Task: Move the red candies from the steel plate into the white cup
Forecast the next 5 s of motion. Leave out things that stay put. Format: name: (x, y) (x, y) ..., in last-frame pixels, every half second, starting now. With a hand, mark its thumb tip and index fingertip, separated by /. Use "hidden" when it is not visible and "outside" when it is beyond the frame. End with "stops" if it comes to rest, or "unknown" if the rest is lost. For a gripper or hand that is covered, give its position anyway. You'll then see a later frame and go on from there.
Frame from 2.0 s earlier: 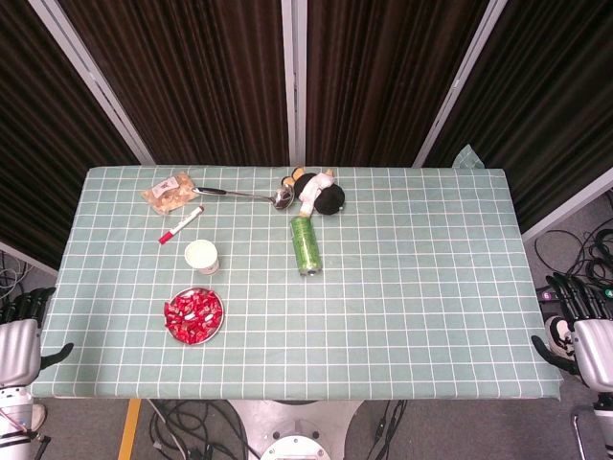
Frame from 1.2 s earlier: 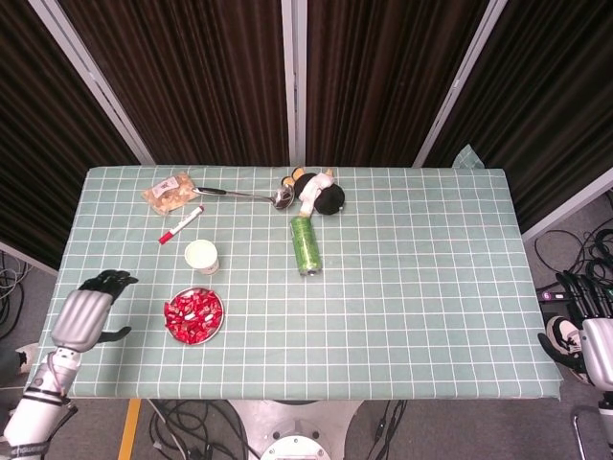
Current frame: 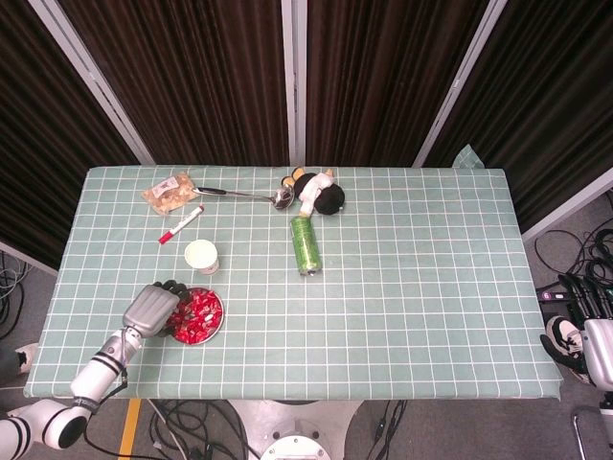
red wrapped candy: (182, 302) (183, 307) hidden (176, 289) (187, 269) (199, 254) (204, 259) stops
left robot hand: (173, 330)/(191, 298) (177, 324)/(188, 307) (180, 320)/(186, 310) (175, 304)/(179, 294) (183, 277)/(187, 268) (196, 263)/(198, 253) (185, 276)/(193, 242) (184, 321)/(202, 284) (191, 334)/(209, 304) (193, 332)/(204, 311) (194, 328)/(201, 311)
right robot hand: (542, 336)/(559, 276) (538, 337)/(555, 277) (526, 345)/(536, 285) (531, 339)/(544, 278) (542, 333)/(557, 273) stops

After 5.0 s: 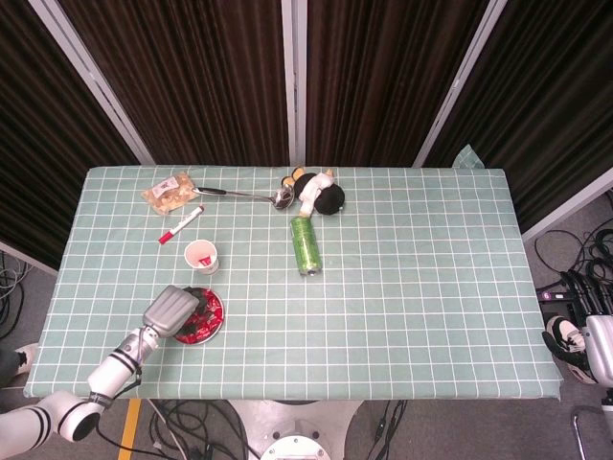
red wrapped candy: (194, 318) hidden hidden (189, 276) (193, 255) (196, 255) (200, 258) stops
left robot hand: (194, 328)/(201, 311) (194, 325)/(200, 312) (193, 316)/(199, 305) (190, 283)/(195, 275) (194, 261)/(197, 252) (193, 261)/(198, 250) (183, 275)/(192, 255) (165, 311)/(178, 282) (168, 336)/(183, 304) (169, 332)/(186, 305) (177, 328)/(193, 303)
right robot hand: (545, 333)/(561, 273) (546, 334)/(563, 274) (547, 334)/(565, 273) (553, 337)/(569, 274) (568, 345)/(573, 274) (565, 343)/(572, 273) (560, 340)/(571, 273) (548, 333)/(567, 272) stops

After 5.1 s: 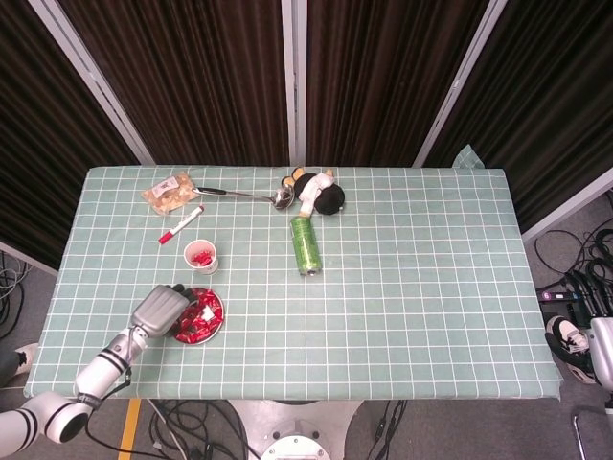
red wrapped candy: (190, 312) (189, 314) (187, 312) (185, 297) (188, 266) (198, 251) (204, 252) stops
left robot hand: (178, 328)/(194, 303) (190, 327)/(195, 309) (190, 321)/(196, 308) (189, 304)/(193, 295) (192, 274)/(196, 265) (200, 258)/(205, 247) (200, 257)/(210, 240) (189, 274)/(198, 254) (173, 303)/(181, 284) (165, 317)/(175, 296) (166, 315)/(178, 291)
right robot hand: (548, 334)/(566, 275) (549, 335)/(567, 275) (549, 335)/(567, 275) (558, 341)/(571, 275) (577, 351)/(577, 274) (586, 352)/(580, 274) (585, 352)/(579, 274) (578, 350)/(577, 274) (568, 348)/(573, 274) stops

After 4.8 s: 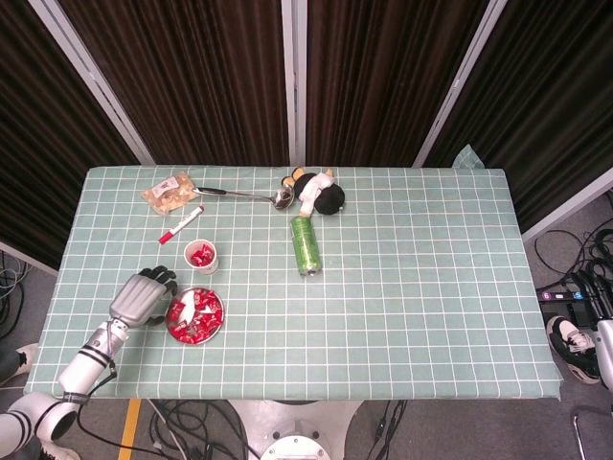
red wrapped candy: (177, 308) (181, 305) (182, 304) (181, 305) (180, 306) (179, 293) (187, 264) (197, 252) stops
left robot hand: (164, 318)/(175, 293) (170, 310)/(181, 287) (180, 316)/(189, 290) (181, 318)/(188, 296) (179, 317)/(186, 300) (177, 300)/(182, 286) (183, 270)/(188, 256) (193, 260)/(199, 245) (180, 260)/(190, 224) (177, 301)/(184, 284) (200, 311)/(213, 289)
right robot hand: (566, 347)/(573, 274) (567, 347)/(574, 274) (567, 347)/(574, 274) (566, 347)/(573, 274) (567, 347)/(573, 274) (574, 349)/(576, 275) (583, 351)/(579, 275) (586, 352)/(580, 275) (575, 349)/(576, 273) (555, 337)/(572, 273) (566, 347)/(574, 274)

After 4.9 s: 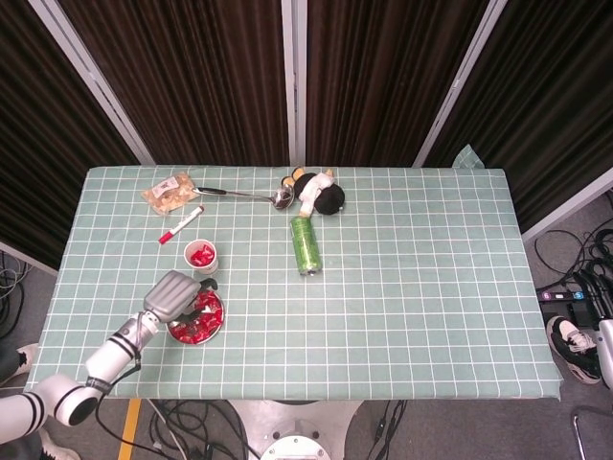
red wrapped candy: (199, 298) (195, 303) (187, 307) (182, 307) (183, 306) (183, 306) (181, 302) (188, 276) (198, 251) (204, 255) (204, 255)
red wrapped candy: (209, 298) (202, 301) (196, 303) stops
left robot hand: (201, 310)/(216, 288) (194, 315)/(204, 293) (182, 315)/(193, 295) (176, 313)/(187, 295) (178, 311)/(188, 296) (179, 313)/(187, 299) (177, 309)/(184, 296) (186, 283)/(191, 270) (195, 258)/(201, 242) (188, 270)/(198, 247) (182, 298)/(192, 279)
right robot hand: (566, 347)/(574, 274) (566, 347)/(574, 274) (566, 347)/(574, 274) (566, 347)/(574, 274) (566, 347)/(574, 274) (566, 347)/(574, 274) (564, 345)/(573, 274) (565, 346)/(574, 274) (568, 347)/(575, 274) (562, 342)/(573, 273) (551, 336)/(571, 273)

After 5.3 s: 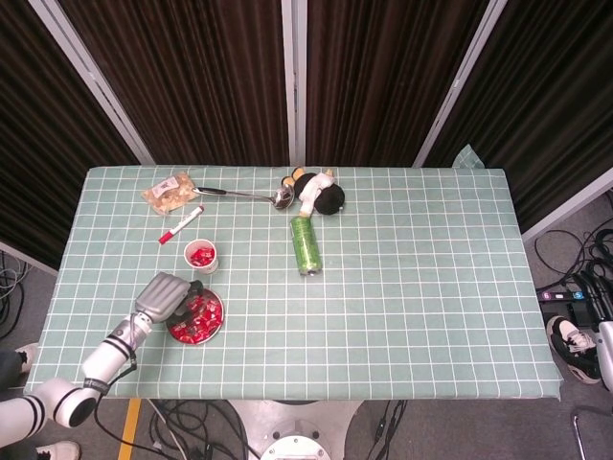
red wrapped candy: (196, 303) (195, 304) (193, 305) (192, 304) (190, 286) (191, 259) (196, 251) stops
left robot hand: (189, 313)/(200, 293) (192, 317)/(202, 299) (188, 314)/(197, 298) (185, 308)/(192, 295) (184, 291)/(189, 279) (187, 264)/(191, 249) (191, 258)/(200, 233) (176, 289)/(182, 270) (182, 319)/(190, 299) (182, 332)/(190, 311) (180, 333)/(190, 312)
right robot hand: (554, 338)/(574, 275) (554, 338)/(574, 276) (555, 338)/(575, 276) (555, 338)/(575, 276) (552, 337)/(572, 274) (549, 335)/(566, 274) (548, 335)/(565, 275) (542, 333)/(559, 271) stops

